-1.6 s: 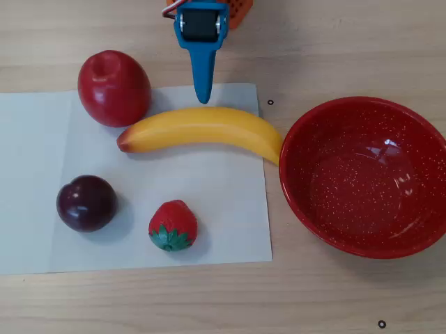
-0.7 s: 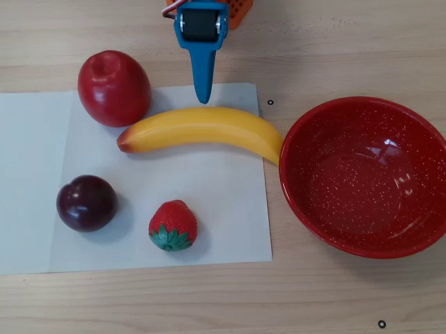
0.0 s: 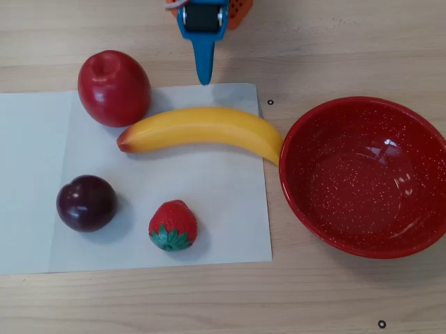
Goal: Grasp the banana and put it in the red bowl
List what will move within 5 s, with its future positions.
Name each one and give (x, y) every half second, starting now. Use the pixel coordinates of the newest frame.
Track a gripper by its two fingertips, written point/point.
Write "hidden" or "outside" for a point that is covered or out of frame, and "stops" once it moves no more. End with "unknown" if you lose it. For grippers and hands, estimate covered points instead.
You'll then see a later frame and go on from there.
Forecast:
yellow banana: (203, 131) (203, 131) (203, 131) (203, 131) (203, 131) (203, 131) (203, 131) (203, 131) (203, 131) (203, 125) (193, 95)
red apple: (114, 88) (114, 88) (114, 88) (114, 88) (114, 88) (114, 88) (114, 88) (114, 88) (114, 88) (112, 85) (105, 71)
blue gripper: (205, 83)/(205, 79) (205, 64)/(205, 60) (206, 56)/(206, 50) (210, 93)/(210, 77) (214, 131)/(213, 104) (218, 164)/(216, 124) (220, 176)/(217, 119) (212, 183)/(210, 115) (210, 166)/(209, 115) (205, 145)/(205, 107) (191, 116)/(191, 80)

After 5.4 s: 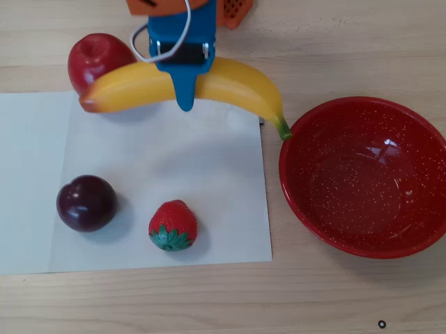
yellow banana: (190, 85) (235, 81) (325, 99) (362, 121) (363, 146) (364, 172) (361, 179) stops
blue gripper: (186, 110)/(187, 70) (233, 112)/(229, 65) (322, 132)/(301, 88) (353, 127)/(330, 92) (343, 105)/(329, 85) (334, 83)/(329, 78) (260, 36)/(258, 32) (221, 47)/(220, 42) (218, 83)/(218, 78) (214, 106)/(214, 100) (210, 106)/(210, 100)

